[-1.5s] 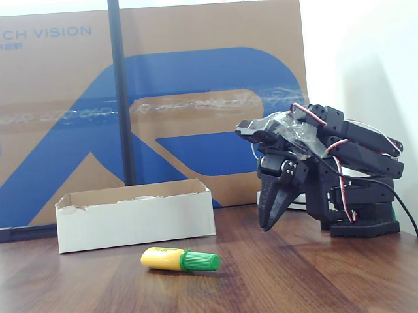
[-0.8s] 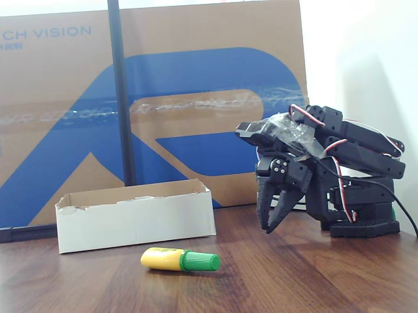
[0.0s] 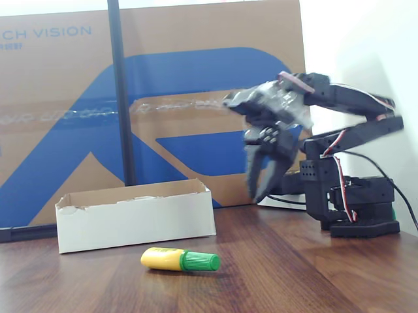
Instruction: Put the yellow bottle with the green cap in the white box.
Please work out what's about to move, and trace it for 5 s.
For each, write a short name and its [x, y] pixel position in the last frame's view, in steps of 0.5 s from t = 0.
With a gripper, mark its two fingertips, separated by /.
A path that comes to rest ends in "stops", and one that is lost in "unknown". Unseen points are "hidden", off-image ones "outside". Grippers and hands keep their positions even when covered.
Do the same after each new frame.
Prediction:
black robot gripper: [252, 198]/[257, 203] [244, 199]/[254, 205] [236, 200]/[252, 207] [228, 204]/[249, 212] [220, 224]/[243, 226] [211, 244]/[236, 241] [207, 247]/[233, 243] [204, 251]/[230, 245] [205, 252]/[230, 246] [213, 251]/[235, 244] [212, 249]/[232, 243]

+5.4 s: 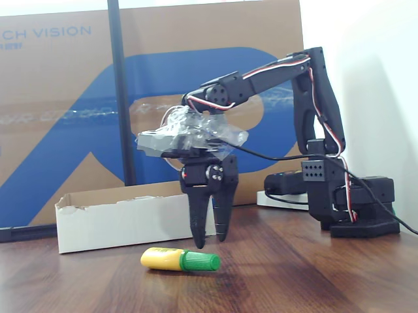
yellow bottle with green cap: [180, 260] [180, 260] [180, 260] [184, 258] [182, 235] [176, 199] [170, 162] [167, 160] [164, 166] hidden hidden
black robot gripper: [200, 248]/[221, 241] [194, 257]/[218, 249] [189, 266]/[214, 257] [198, 266]/[214, 259] [196, 242]/[209, 238] [185, 202]/[200, 202] [174, 162]/[191, 167] [163, 158]/[178, 164] [151, 163]/[165, 170] [157, 164]/[167, 170] [173, 162]/[181, 167]

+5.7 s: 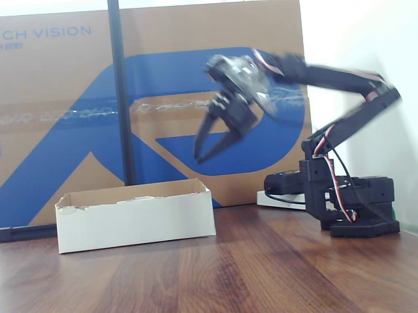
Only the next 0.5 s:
black robot gripper: [196, 159]/[199, 163] [214, 200]/[217, 204]

